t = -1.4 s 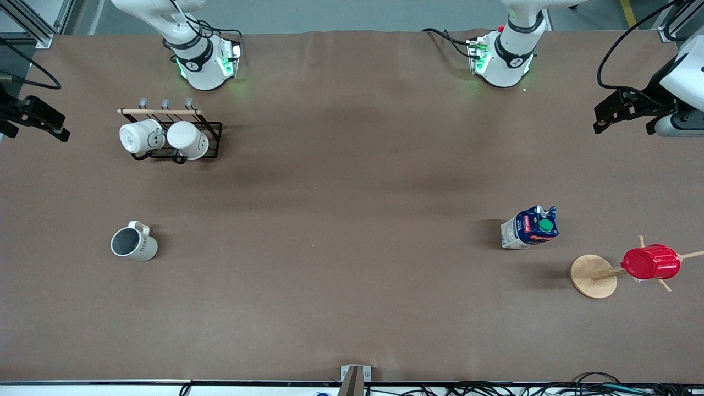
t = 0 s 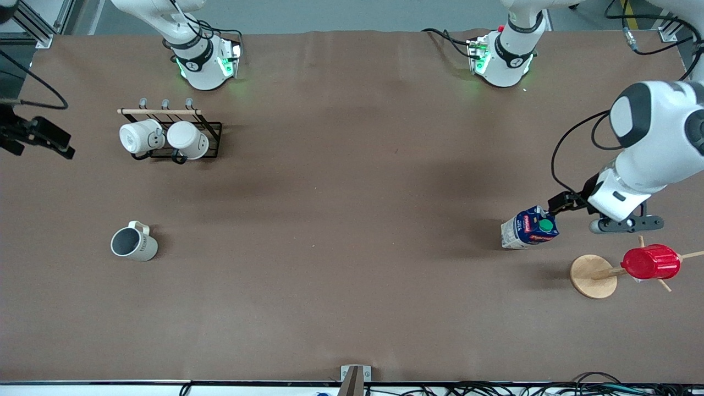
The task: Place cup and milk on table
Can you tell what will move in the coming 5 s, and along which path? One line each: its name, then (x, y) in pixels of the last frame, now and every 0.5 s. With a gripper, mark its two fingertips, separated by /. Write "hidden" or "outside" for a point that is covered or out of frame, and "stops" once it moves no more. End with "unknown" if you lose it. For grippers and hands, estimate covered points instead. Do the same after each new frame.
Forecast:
grey mug: (134, 242) (134, 242) (134, 242) (134, 242) (134, 242) (134, 242) (134, 242) (136, 242) (140, 242) (163, 240) (243, 228)
blue and white milk carton: (529, 229) (529, 229) (529, 229) (529, 229) (527, 229) (525, 229) (514, 229) (502, 230) (486, 231) (462, 229) (435, 222)
robot's left gripper: (553, 213)/(588, 211) (538, 225)/(570, 223) (534, 224)/(566, 223) (531, 225)/(560, 224) (531, 226)/(548, 226) (531, 226)/(545, 226) (512, 225)/(526, 225) (507, 225)/(521, 225) (486, 225)/(501, 225) (466, 224)/(480, 223) (433, 217)/(447, 214)
robot's right gripper: (25, 152)/(72, 155) (51, 196)/(93, 199) (77, 234)/(114, 237) (81, 242)/(114, 244) (96, 244)/(126, 246) (108, 240)/(132, 242) (118, 241)/(127, 241) (121, 241)/(126, 241) (123, 244)/(124, 244) (140, 244)/(141, 244) (222, 239)/(224, 239)

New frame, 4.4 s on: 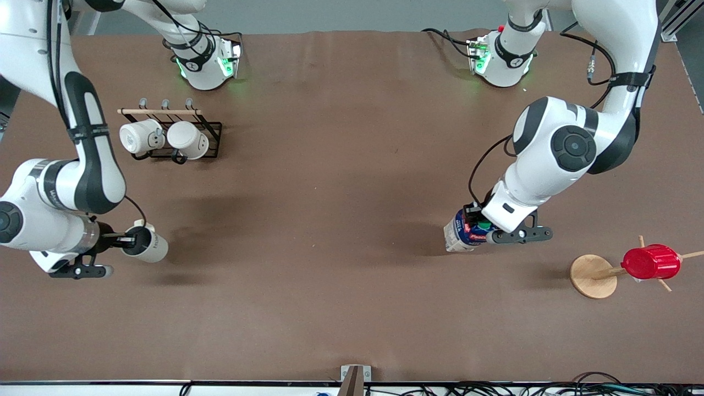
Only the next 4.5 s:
grey mug: (144, 243) (225, 231) (300, 219) (345, 207) stops
blue and white milk carton: (469, 230) (441, 224) (415, 218) (394, 213) (388, 211) (385, 208) stops
robot's left gripper: (470, 224)/(485, 223) (439, 218)/(454, 216) (415, 212)/(429, 209) (396, 208)/(410, 204) (391, 209)/(405, 205) (385, 208)/(398, 204) (381, 207)/(395, 204) (376, 214)/(407, 207) (437, 212)/(476, 201) (527, 179)/(575, 171)
robot's right gripper: (129, 244)/(131, 244) (204, 243)/(205, 243) (288, 218)/(289, 218) (333, 205)/(334, 205) (331, 204)/(333, 205) (312, 213)/(333, 216) (222, 229)/(256, 239) (162, 204)/(199, 214) (73, 172)/(113, 182) outside/(33, 164)

